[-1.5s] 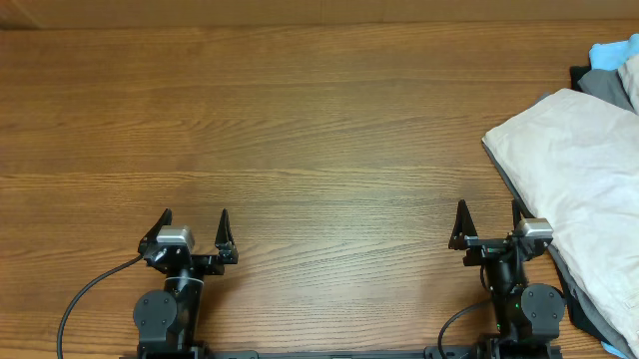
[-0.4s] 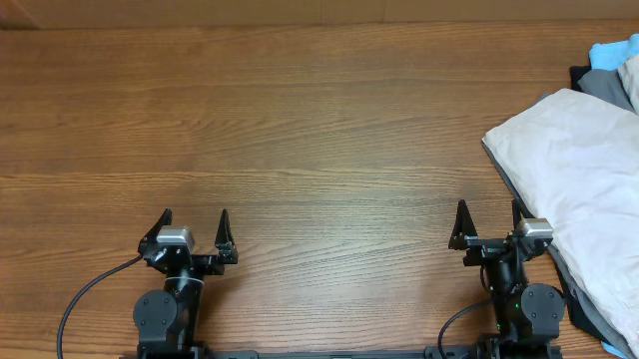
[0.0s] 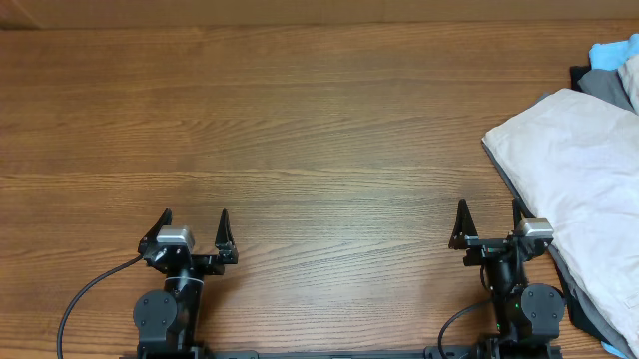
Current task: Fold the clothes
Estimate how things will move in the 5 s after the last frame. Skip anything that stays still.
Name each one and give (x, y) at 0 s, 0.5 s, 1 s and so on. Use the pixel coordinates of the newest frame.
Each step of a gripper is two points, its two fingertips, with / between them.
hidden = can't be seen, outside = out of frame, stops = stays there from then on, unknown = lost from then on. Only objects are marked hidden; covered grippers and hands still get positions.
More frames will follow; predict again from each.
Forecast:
beige shorts: (587, 189) (587, 189) (587, 189) (587, 189) (587, 189) (587, 189) (587, 189) (587, 189) (599, 186) (556, 170) (463, 164)
grey garment: (594, 202) (594, 202) (594, 202) (594, 202) (594, 202) (594, 202) (594, 202) (594, 202) (594, 202) (585, 202) (575, 202)
robot's left gripper: (171, 211)/(224, 211) (172, 214)/(223, 212) (163, 215)/(217, 210) (166, 187)/(220, 180) (174, 188)/(225, 180) (174, 188)/(225, 180) (174, 188)/(225, 180) (174, 187)/(226, 179) stops
robot's right gripper: (462, 201)/(514, 200) (462, 203)/(510, 205) (469, 183)/(519, 190) (484, 118)/(538, 129) (508, 156)/(559, 167) (503, 166)/(548, 176) (501, 168)/(542, 176) (513, 176)/(524, 179) (542, 155)/(542, 155) (449, 105)/(449, 105) (306, 106)/(306, 106)

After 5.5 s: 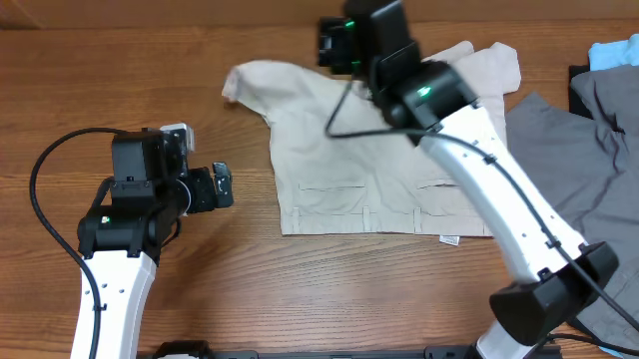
beige shorts: (385, 150) (385, 150) (385, 150) (369, 148) (329, 148) (324, 151) (343, 143) (369, 163) (369, 166) (368, 174) (366, 177)
robot's left gripper: (178, 182)/(229, 175) (230, 184)/(274, 180) (279, 230)/(314, 214) (289, 222)/(290, 222) (202, 178)/(203, 177) (247, 161)/(248, 161) (360, 144)/(361, 145) (366, 255)/(366, 255) (331, 257)/(332, 257) (289, 296)/(290, 297) (283, 293)/(284, 293)
robot's right gripper: (330, 29)/(379, 30) (483, 77)/(537, 98) (507, 87)/(561, 112) (507, 90)/(562, 114) (441, 85)/(494, 93) (404, 74)/(453, 80) (535, 91)/(579, 123) (505, 85)/(552, 105) (438, 78)/(483, 76) (411, 89)/(452, 84) (362, 107)/(396, 94)

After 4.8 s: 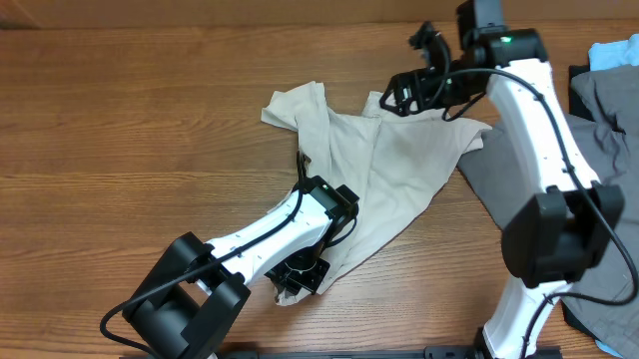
beige shorts: (366, 177) (365, 177) (365, 179) (361, 177) (359, 176) (359, 176) (359, 176) (359, 176) (366, 162) (365, 138) (368, 106)
robot's left gripper: (284, 293)/(285, 294) (283, 290)/(283, 290) (254, 290)/(255, 290) (223, 262)/(224, 262) (223, 261)/(224, 261) (223, 261)/(224, 261) (223, 261)/(224, 261) (223, 261)/(224, 261) (231, 230)/(232, 230) (215, 114)/(216, 114) (201, 62)/(203, 62)
robot's right gripper: (379, 106)/(416, 98) (355, 100)/(388, 83) (341, 108)/(371, 88) (337, 101)/(368, 83) (320, 104)/(349, 95) (318, 87)/(347, 83) (324, 86)/(343, 86) (329, 85)/(336, 85) (364, 76)/(364, 76) (502, 4)/(502, 4) outside

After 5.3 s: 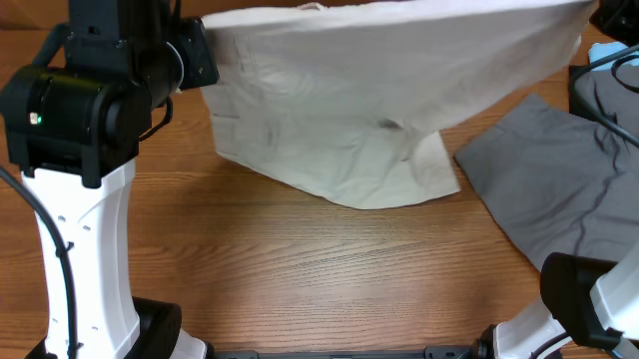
beige shorts: (369, 88) (344, 85) (324, 50) (329, 81) (334, 113) (339, 148) (337, 182) (327, 201) (326, 221) stops
robot's left gripper: (187, 47)/(189, 47) outside outside (192, 40)/(193, 40) (216, 106)/(217, 106) (240, 188)/(241, 188) (231, 256)/(232, 256) (184, 248)/(214, 244) (206, 168)/(233, 160) (224, 152)/(246, 144) (235, 163)/(256, 155)
robot's right gripper: outside outside outside outside (522, 62)/(522, 62) (514, 149)/(514, 149) (496, 212)/(496, 213) (496, 219)/(525, 234) (471, 141)/(498, 155) (389, 114)/(415, 126) (371, 106)/(392, 125)

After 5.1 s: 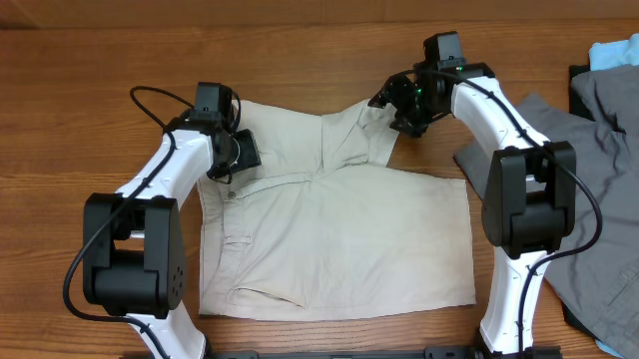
beige shorts: (326, 221) (326, 221) (326, 221) (333, 179) (332, 179) (312, 179) (306, 178) (309, 177) (313, 177) (311, 178) (301, 191)
robot's left gripper: (235, 164)/(256, 157) (238, 169)/(260, 162) (238, 170)/(260, 162) (242, 169)/(263, 162) (240, 172)/(261, 165) (217, 164)/(237, 156) (206, 128)/(223, 121) (205, 186)/(229, 176) (221, 201)/(240, 192) (233, 200)/(237, 197) (206, 213)/(207, 213)
robot's right gripper: (370, 103)/(391, 124) (368, 95)/(384, 118) (360, 112)/(360, 112) (399, 77)/(401, 79) (465, 82)/(489, 93) (444, 157)/(469, 166) (441, 201)/(468, 209) (441, 213)/(467, 222) (443, 208)/(470, 218) stops

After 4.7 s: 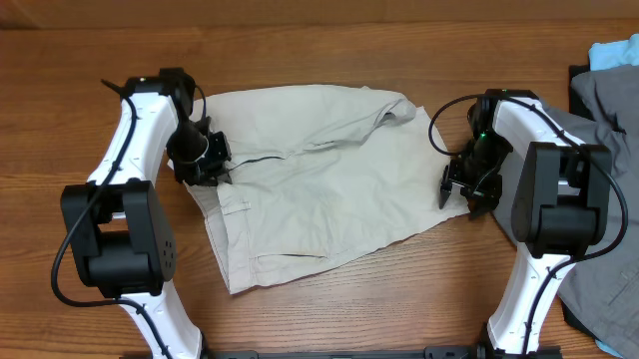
beige shorts: (309, 179) (295, 201) (275, 209) (270, 209) (270, 208) (276, 206) (280, 206) (272, 213) (272, 213) (276, 207) (282, 201)
robot's left gripper: (224, 184)/(229, 182) (203, 230)/(204, 230) (176, 232)/(178, 232) (165, 224)/(171, 222) (165, 224)/(172, 222) (165, 224)/(172, 222) (182, 215)/(190, 213) (166, 220)/(175, 218) stops
robot's right gripper: (443, 207)/(471, 217) (444, 207)/(471, 216) (418, 136)/(449, 145) (352, 153)/(381, 157) (356, 162)/(361, 163) (358, 121)/(358, 121) (405, 149)/(405, 149) (412, 132)/(440, 134) (367, 144)/(392, 148) (354, 149)/(355, 149) (413, 106)/(429, 109)

